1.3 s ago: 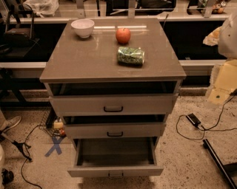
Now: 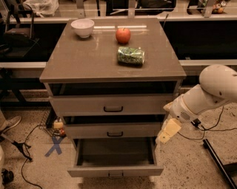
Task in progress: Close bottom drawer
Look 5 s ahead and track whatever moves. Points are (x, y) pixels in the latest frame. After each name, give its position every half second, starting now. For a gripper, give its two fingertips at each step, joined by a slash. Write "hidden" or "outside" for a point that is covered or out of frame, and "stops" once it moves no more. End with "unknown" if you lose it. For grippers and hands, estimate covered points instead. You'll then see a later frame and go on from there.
robot gripper with yellow fingers: (161, 143)/(157, 141) (160, 144)/(156, 142) (159, 152)/(156, 149) (154, 162)/(152, 159) (149, 172)/(147, 169) (143, 181)/(142, 178) (138, 186)/(137, 183) (135, 188)/(133, 185) (136, 185)/(134, 182) (137, 181)/(135, 178) (137, 178)/(136, 175)

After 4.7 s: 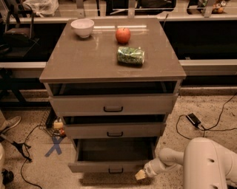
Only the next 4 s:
gray drawer with black handle: (116, 153) (116, 153) (116, 152) (116, 150) (116, 147) (116, 142) stops
robot gripper with yellow fingers: (137, 179)/(136, 176) (138, 178)/(136, 175) (138, 177)/(137, 174) (142, 170)/(140, 167) (142, 164)/(141, 160) (141, 158)/(140, 155) (140, 153)/(139, 149) stops

